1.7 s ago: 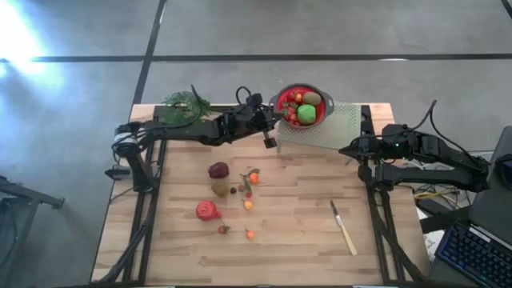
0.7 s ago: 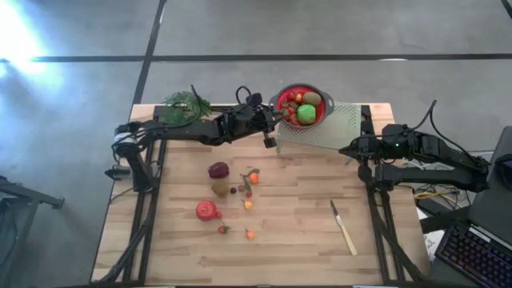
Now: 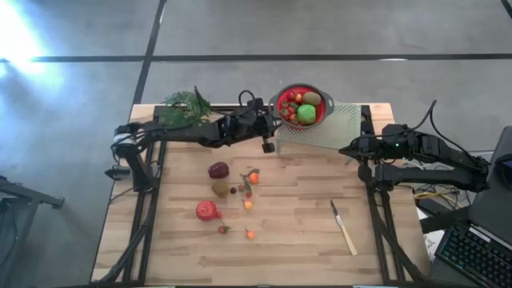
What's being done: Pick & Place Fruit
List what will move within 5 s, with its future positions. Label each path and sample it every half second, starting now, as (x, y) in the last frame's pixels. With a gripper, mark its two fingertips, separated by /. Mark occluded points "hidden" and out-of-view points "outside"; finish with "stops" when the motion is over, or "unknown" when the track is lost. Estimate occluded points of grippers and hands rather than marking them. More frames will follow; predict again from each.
robot's left gripper: (282, 118)/(283, 122) (275, 150)/(275, 154) (259, 187)/(257, 197) (248, 213)/(244, 224) (241, 223)/(238, 233) (239, 227)/(236, 236) (235, 226)/(232, 235) (233, 225)/(231, 234) (232, 227)/(231, 233) stops

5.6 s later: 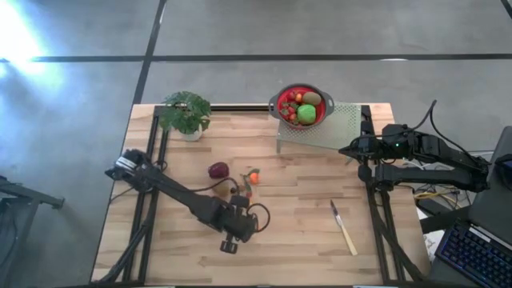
robot's left gripper: (245, 228)/(245, 228) (275, 219)/(275, 219) (300, 191)/(300, 191) (307, 149)/(307, 149) (303, 121)/(303, 121) (299, 115)/(299, 116) (299, 113)/(299, 115) (298, 113)/(300, 119) (299, 130)/(300, 137) (277, 150)/(277, 156) (249, 161)/(250, 167)

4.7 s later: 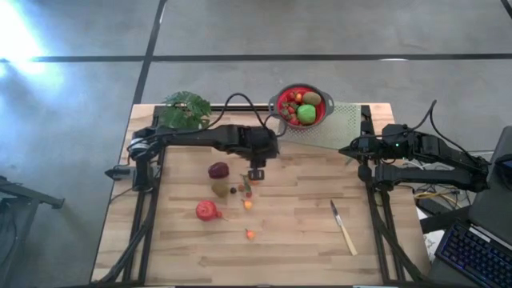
small red strawberry: (249, 194) (249, 194) (249, 194) (249, 194) (249, 194) (249, 194) (249, 194) (251, 192) (252, 192) (264, 189) (297, 171)
robot's left gripper: (265, 155)/(265, 161) (247, 170)/(247, 176) (245, 182)/(245, 188) (247, 185)/(246, 190) (246, 185)/(245, 190) (246, 185)/(246, 190) (246, 187)/(246, 189) (246, 187)/(246, 188) (246, 187)/(246, 188) (259, 187)/(259, 188) (292, 174)/(291, 174)

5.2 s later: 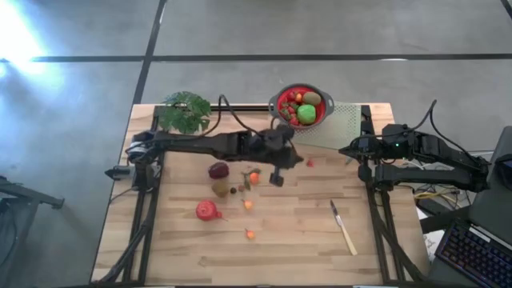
small red strawberry: (310, 163) (309, 127) (299, 110) (291, 97) stops
robot's left gripper: (302, 158)/(302, 159) (301, 118)/(301, 118) (288, 96)/(288, 96) (282, 97)/(282, 97) (280, 98)/(281, 99) (280, 99)/(281, 102) (279, 121)/(280, 124) (273, 162)/(272, 165) (255, 191)/(254, 195) (237, 205)/(236, 208) (230, 220)/(228, 224)

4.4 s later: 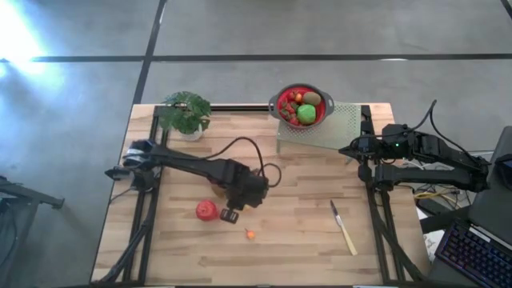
robot's left gripper: (242, 202)/(241, 206) (229, 219)/(227, 223) (233, 217)/(230, 225) (228, 216)/(226, 224) (228, 217)/(227, 223) (227, 219)/(227, 221) (228, 220)/(228, 220) (243, 218)/(243, 218) (261, 197)/(261, 197) (283, 176)/(283, 176) (299, 156)/(299, 156)

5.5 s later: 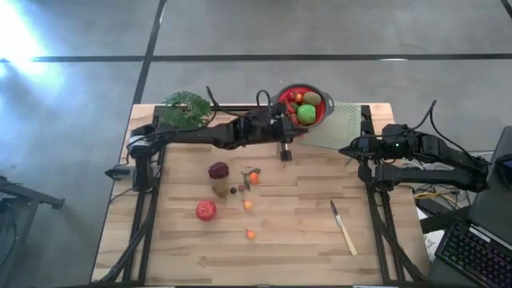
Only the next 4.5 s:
small red berry: (305, 131) (298, 111) (295, 108) (293, 111) stops
robot's left gripper: (308, 130)/(308, 130) (299, 107)/(299, 107) (297, 109)/(297, 109) (297, 110)/(297, 111) (296, 107)/(298, 112) (287, 124)/(287, 129) (264, 145)/(264, 150) (245, 162)/(245, 166) (235, 169)/(236, 173) (233, 178)/(233, 181)

